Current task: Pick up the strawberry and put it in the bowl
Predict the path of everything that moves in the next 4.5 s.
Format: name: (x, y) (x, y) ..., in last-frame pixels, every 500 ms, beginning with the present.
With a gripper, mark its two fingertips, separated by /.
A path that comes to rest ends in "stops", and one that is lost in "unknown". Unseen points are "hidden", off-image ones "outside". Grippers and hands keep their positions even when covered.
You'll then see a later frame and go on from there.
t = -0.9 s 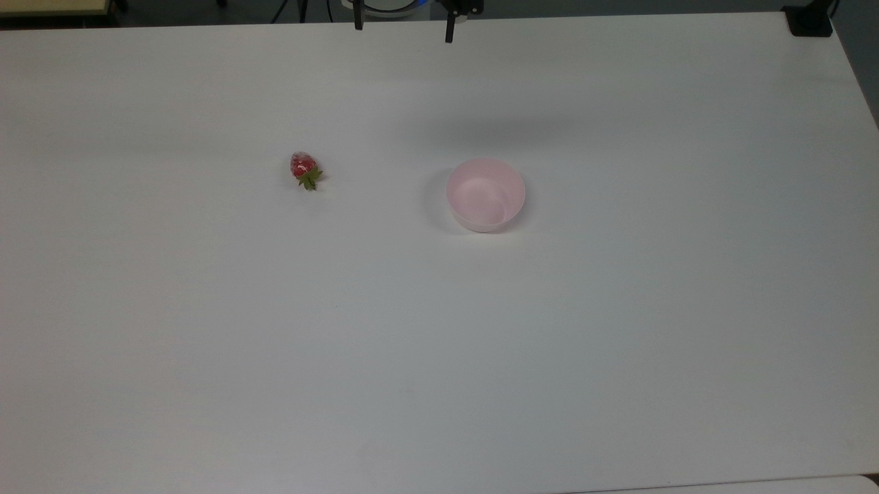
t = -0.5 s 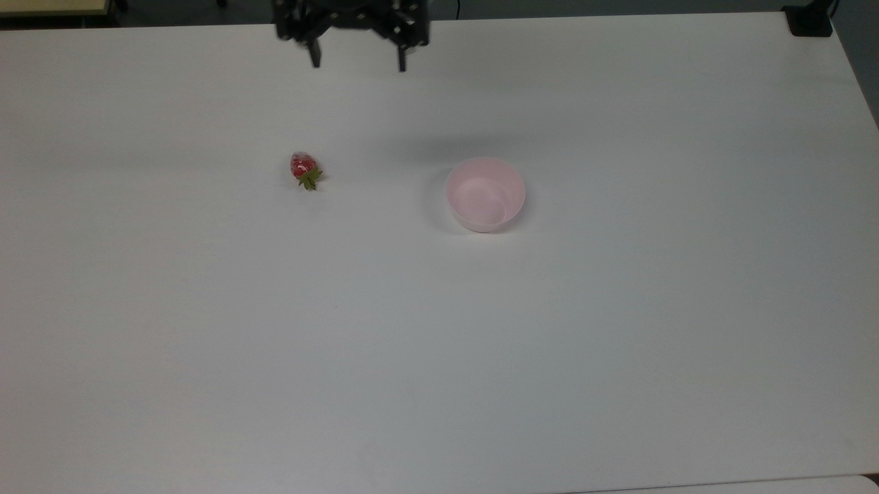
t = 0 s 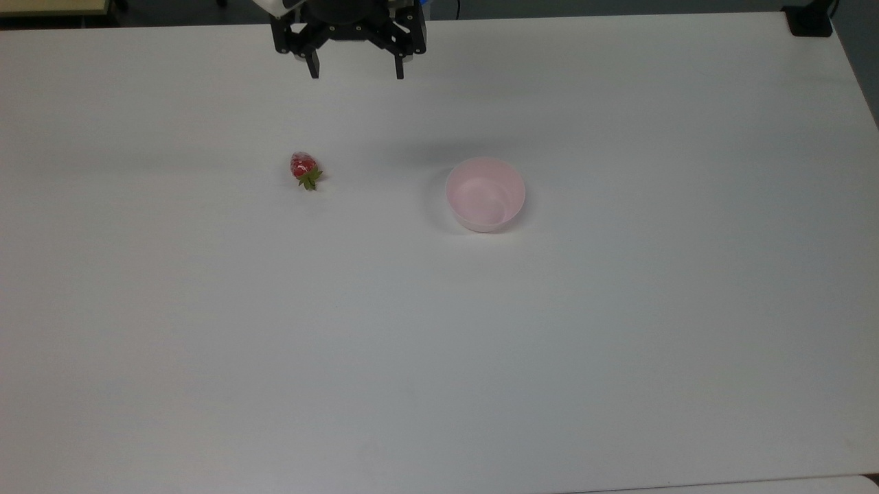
red strawberry: (305, 170) (305, 170) (305, 170) (305, 170) (311, 171) (319, 165) (379, 165) (481, 182) (487, 196) (491, 195)
black robot gripper: (315, 77)/(400, 78) (291, 116)/(366, 110) (279, 148)/(344, 138) (280, 168)/(338, 157) (297, 171)/(324, 164) (305, 168)/(333, 163) (364, 169)/(394, 165) (462, 186)/(495, 182) (449, 182)/(511, 181) (319, 100)/(397, 115)

